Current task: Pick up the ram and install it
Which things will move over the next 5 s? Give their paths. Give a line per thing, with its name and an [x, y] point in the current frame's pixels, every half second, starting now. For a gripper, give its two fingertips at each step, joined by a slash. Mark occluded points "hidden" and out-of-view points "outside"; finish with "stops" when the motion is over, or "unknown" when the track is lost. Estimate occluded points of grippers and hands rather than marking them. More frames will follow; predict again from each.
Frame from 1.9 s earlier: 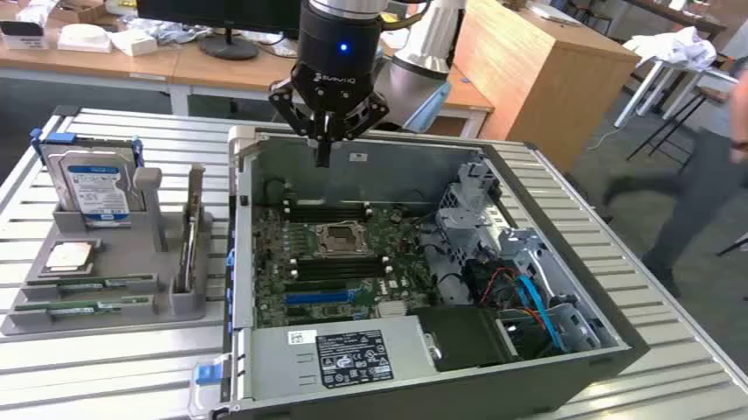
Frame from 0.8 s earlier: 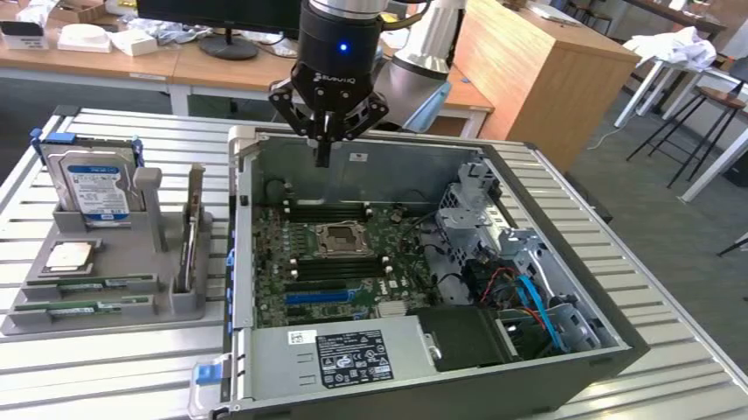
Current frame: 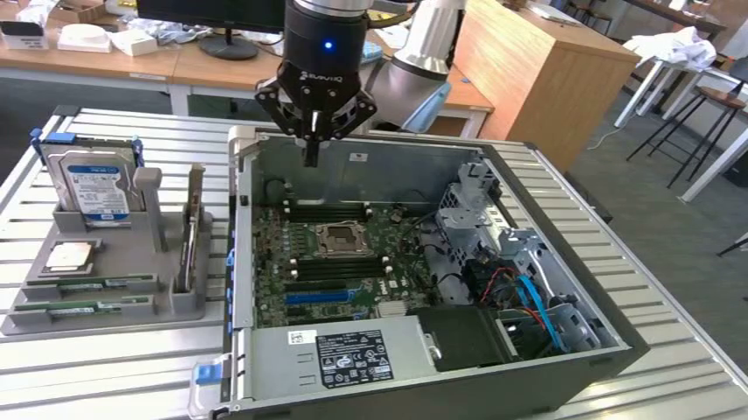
black two-finger gripper: [307, 166]/[314, 166] [297, 165]/[304, 165] [284, 165]/[291, 165] [270, 165]/[277, 165] [256, 164]/[263, 164] [240, 163]/[247, 163] [223, 163]/[230, 163] [207, 163]/[214, 163] [190, 162]/[198, 162] [173, 161]/[181, 161] [156, 161]/[165, 161]

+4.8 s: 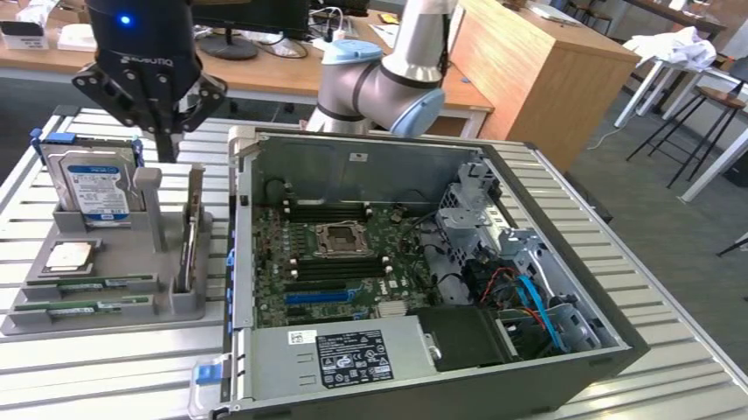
black two-finger gripper: [164, 161]/[172, 161] [145, 160]/[154, 160] [129, 160]/[137, 160] [114, 159]/[123, 159] [99, 159]/[108, 159] [85, 159]/[94, 159] [74, 158]/[84, 158] [70, 158]/[79, 158] [67, 159]/[76, 159] stops

